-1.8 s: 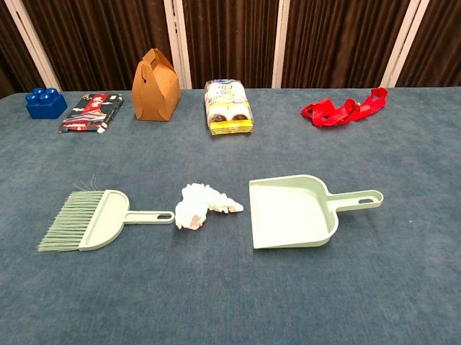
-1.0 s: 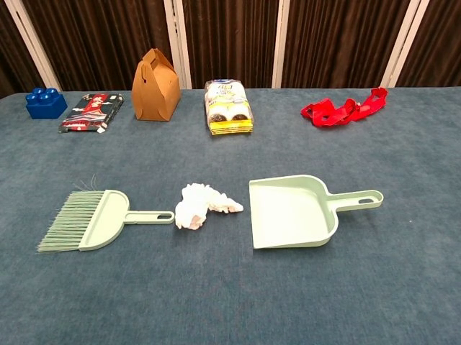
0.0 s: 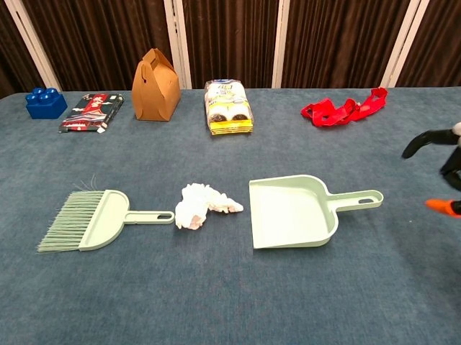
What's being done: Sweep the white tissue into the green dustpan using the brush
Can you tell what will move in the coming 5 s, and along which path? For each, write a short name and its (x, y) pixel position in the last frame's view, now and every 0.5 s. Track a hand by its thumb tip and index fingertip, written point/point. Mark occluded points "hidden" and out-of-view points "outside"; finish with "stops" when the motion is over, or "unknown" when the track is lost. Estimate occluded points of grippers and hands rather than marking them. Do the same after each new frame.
green hand brush: (97, 220) (97, 220) (97, 220) (97, 220) (97, 220) (97, 220) (97, 220) (97, 220) (97, 220) (107, 217) (138, 195)
green dustpan: (301, 211) (301, 211) (299, 208) (302, 200) (305, 196) (308, 196) (313, 200) (318, 196) (318, 200) (318, 196) (316, 203)
crumpled white tissue: (215, 205) (215, 205) (215, 205) (215, 205) (215, 205) (215, 205) (215, 205) (215, 205) (215, 205) (216, 205) (224, 235)
left robot hand: outside outside outside outside outside (47, 187)/(68, 149) (97, 208)/(108, 188) (127, 221)/(135, 205) (133, 226)/(140, 209) (142, 216)/(146, 200) (162, 184)/(164, 165)
right robot hand: (426, 203)/(405, 156) (383, 212)/(372, 182) (364, 210)/(359, 192) (366, 199)/(361, 183) (369, 194)/(364, 179) (372, 192)/(366, 177) (376, 193)/(370, 178) (382, 194)/(377, 179) (383, 193)/(376, 178) (382, 195)/(377, 180) (380, 186)/(372, 172)

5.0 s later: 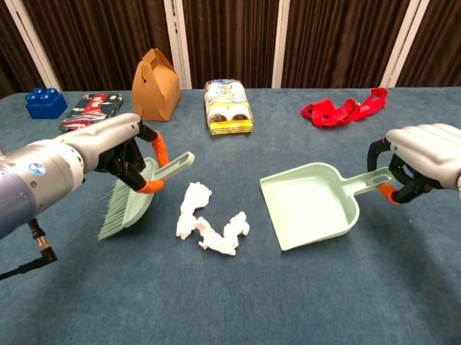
green hand brush: (138, 195) (162, 194) (207, 189) (266, 156) (262, 137) (255, 159) (248, 174) (246, 181) (250, 199) (257, 182) (261, 149)
green dustpan: (316, 203) (316, 201) (316, 200) (316, 198) (318, 201) (315, 202) (312, 202) (308, 201) (304, 201) (304, 201) (308, 201)
twisted white tissue: (192, 209) (192, 209) hidden (243, 193) (259, 197) (258, 198) (257, 199) (253, 200) (248, 201) (243, 198) (239, 185)
crumpled white tissue: (224, 235) (224, 235) (225, 236) (250, 226) (274, 245) (274, 245) (274, 245) (272, 246) (269, 247) (266, 243) (269, 231)
left robot hand: (162, 184)/(164, 165) (183, 181)/(184, 162) (228, 172)/(225, 153) (282, 139)/(275, 121) (273, 113)/(264, 93) (265, 134)/(257, 114) (257, 148)/(248, 129) (255, 154)/(245, 136) (260, 170)/(251, 153) (270, 156)/(261, 139) (273, 124)/(263, 108)
right robot hand: (380, 186)/(372, 172) (379, 188)/(372, 172) (380, 183)/(372, 167) (381, 183)/(373, 167) (383, 188)/(375, 172) (380, 188)/(372, 173) (377, 189)/(369, 173) (372, 188)/(364, 172) (368, 189)/(361, 174) (369, 188)/(361, 173) (374, 187)/(366, 172)

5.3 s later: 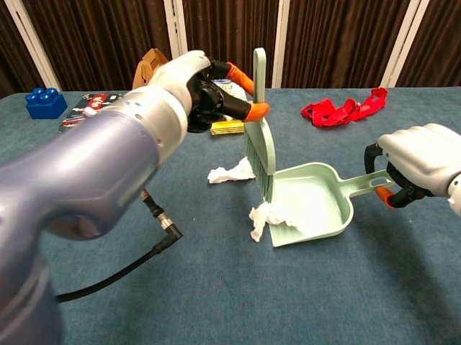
green hand brush: (259, 133) (220, 132) (212, 129) (216, 155) (244, 185) (288, 157) (256, 121) (221, 120) (200, 122) (205, 135) (235, 147)
green dustpan: (312, 201) (309, 202) (311, 197) (309, 204) (306, 204) (312, 202) (317, 196) (311, 187) (312, 175) stops
twisted white tissue: (237, 170) (237, 170) (237, 170) (237, 170) (237, 170) (237, 170) (237, 170) (236, 170) (236, 170) (238, 170) (257, 166)
crumpled white tissue: (273, 218) (270, 220) (270, 220) (269, 221) (271, 220) (308, 205) (305, 207) (299, 198) (297, 185) stops
left robot hand: (267, 108)/(256, 91) (226, 110)/(218, 92) (218, 109)/(211, 89) (223, 133)/(217, 114) (251, 165)/(245, 145) (298, 136)/(289, 117) (264, 98)/(255, 80) (228, 101)/(221, 81) (205, 105)/(202, 86) (212, 121)/(209, 102) (245, 132)/(241, 113)
right robot hand: (378, 189)/(370, 173) (374, 190)/(366, 174) (373, 188)/(367, 173) (372, 195)/(365, 180) (370, 194)/(363, 178) (377, 190)/(369, 174) (381, 186)/(375, 170) (372, 175)/(365, 160) (372, 166)/(366, 151) stops

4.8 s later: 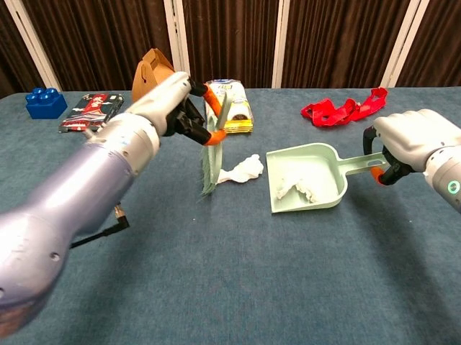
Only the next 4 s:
green hand brush: (214, 147) (267, 146) (261, 121) (221, 80) (176, 63) (129, 118) (107, 160) (103, 197) (103, 197)
twisted white tissue: (240, 170) (282, 160) (289, 163) (289, 172) stops
left robot hand: (224, 134)/(220, 115) (277, 129)/(272, 110) (270, 101)/(261, 82) (225, 54)/(219, 35) (176, 43)/(177, 22) (108, 98)/(123, 69) (76, 137)/(122, 59) (62, 130)/(89, 40) (0, 147)/(15, 60)
right robot hand: (374, 169)/(368, 155) (373, 162)/(367, 147) (374, 164)/(368, 149) (376, 166)/(357, 126) (388, 163)/(366, 115) (404, 162)/(379, 114) (418, 153)/(395, 103) (440, 134)/(421, 81) outside

